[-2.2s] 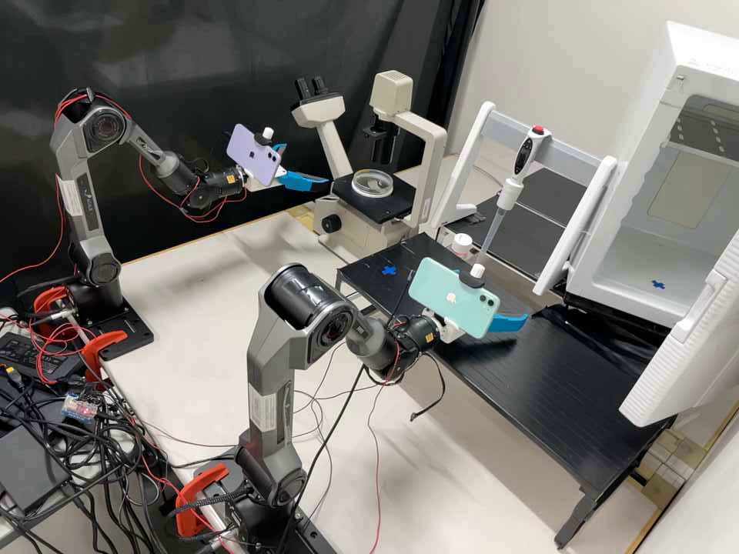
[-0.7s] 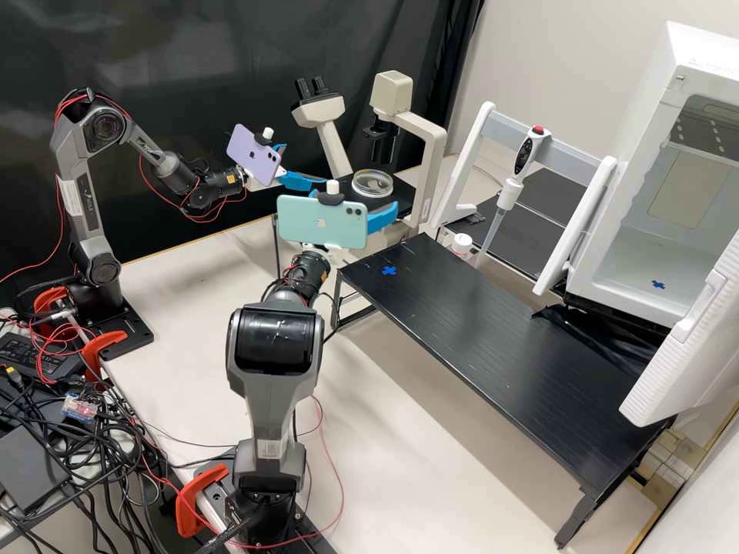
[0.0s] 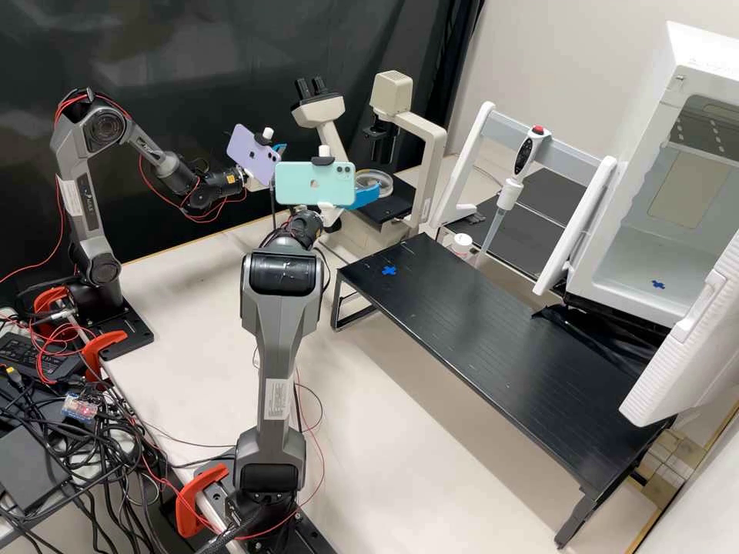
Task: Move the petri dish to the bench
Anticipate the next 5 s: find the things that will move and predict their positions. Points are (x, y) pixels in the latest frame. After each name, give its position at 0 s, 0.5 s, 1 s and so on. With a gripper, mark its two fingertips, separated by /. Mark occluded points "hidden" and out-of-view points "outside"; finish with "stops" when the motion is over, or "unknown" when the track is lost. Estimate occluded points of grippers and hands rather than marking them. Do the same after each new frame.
robot's right gripper: (377, 186)/(314, 179) (384, 187)/(324, 175) (392, 188)/(335, 173) (395, 191)/(340, 176) (393, 197)/(338, 179) (394, 199)/(340, 179) (399, 192)/(344, 177) (390, 194)/(352, 183) (390, 191)/(352, 180) (387, 190)/(348, 180) (384, 190)/(345, 179)

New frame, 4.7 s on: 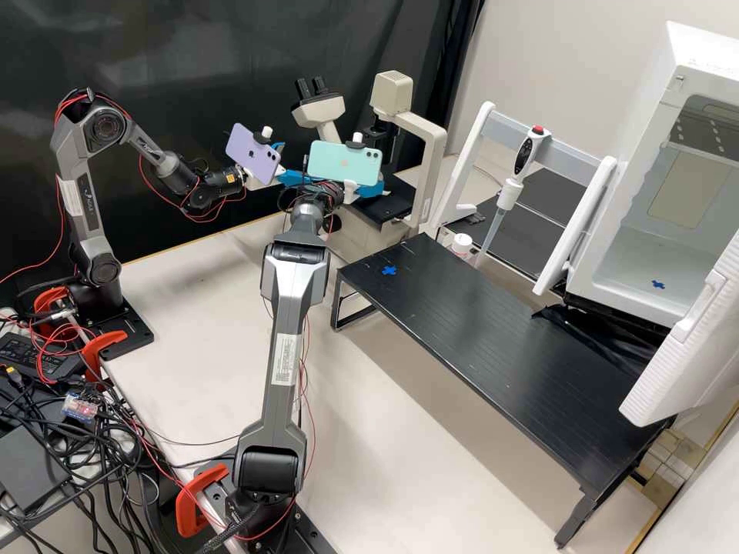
clear petri dish: (361, 177) (358, 175) (358, 180) (394, 195) (389, 202) (395, 218) (408, 242) (415, 259) (408, 261) (402, 263) (397, 265)
robot's right gripper: (386, 189)/(347, 179) (383, 192)/(344, 181) (380, 199)/(341, 188) (414, 214)/(377, 201) (411, 214)/(374, 200) (403, 207)/(361, 190) (420, 242)/(379, 223) (436, 274)/(397, 253) (426, 274)/(386, 254) (421, 275)/(381, 256) (416, 276)/(375, 255)

